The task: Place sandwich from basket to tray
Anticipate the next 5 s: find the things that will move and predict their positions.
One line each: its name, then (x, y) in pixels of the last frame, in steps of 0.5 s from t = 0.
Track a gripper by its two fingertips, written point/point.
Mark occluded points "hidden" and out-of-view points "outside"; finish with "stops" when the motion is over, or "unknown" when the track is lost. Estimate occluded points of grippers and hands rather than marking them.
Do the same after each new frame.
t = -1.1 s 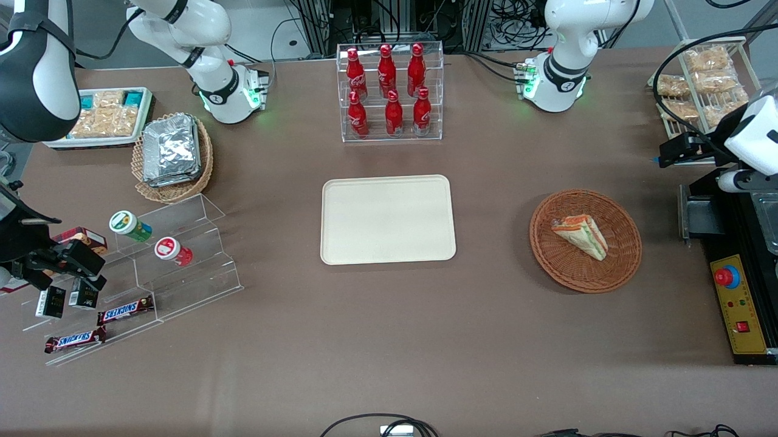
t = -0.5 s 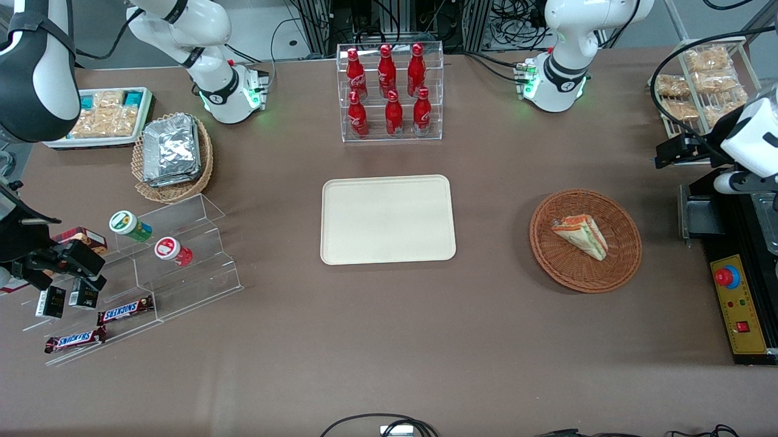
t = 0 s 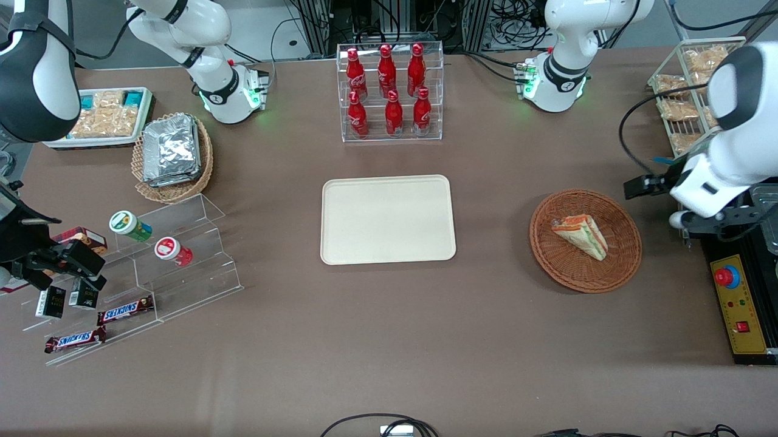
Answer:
wrapped triangular sandwich: (582, 235) (582, 235) (582, 235) (582, 235) (582, 235) (582, 235) (582, 235) (588, 231) (572, 225) (519, 221) (470, 212)
gripper: (628, 195)/(671, 191) (614, 209)/(649, 196) (606, 220)/(633, 201) (588, 233)/(610, 210) (582, 239)/(600, 215) (575, 242)/(591, 218) (577, 236)/(584, 226) (585, 228)/(589, 223) (574, 219)/(580, 215) (513, 206)/(520, 204) (461, 194)/(469, 194)

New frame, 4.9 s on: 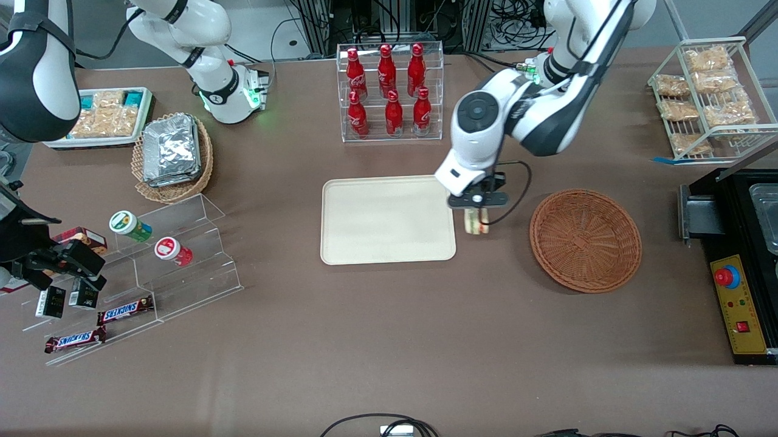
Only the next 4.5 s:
wrapped triangular sandwich: (477, 214) (446, 208) (436, 207) (426, 207) stops
gripper: (471, 195)/(478, 195) (441, 191)/(448, 191) (428, 194)/(435, 195) (420, 198)/(426, 198) (413, 197)/(433, 199) (411, 208)/(437, 208) (438, 239)/(466, 233) (496, 253)/(532, 237) (544, 247)/(583, 229) (626, 216)/(671, 204)

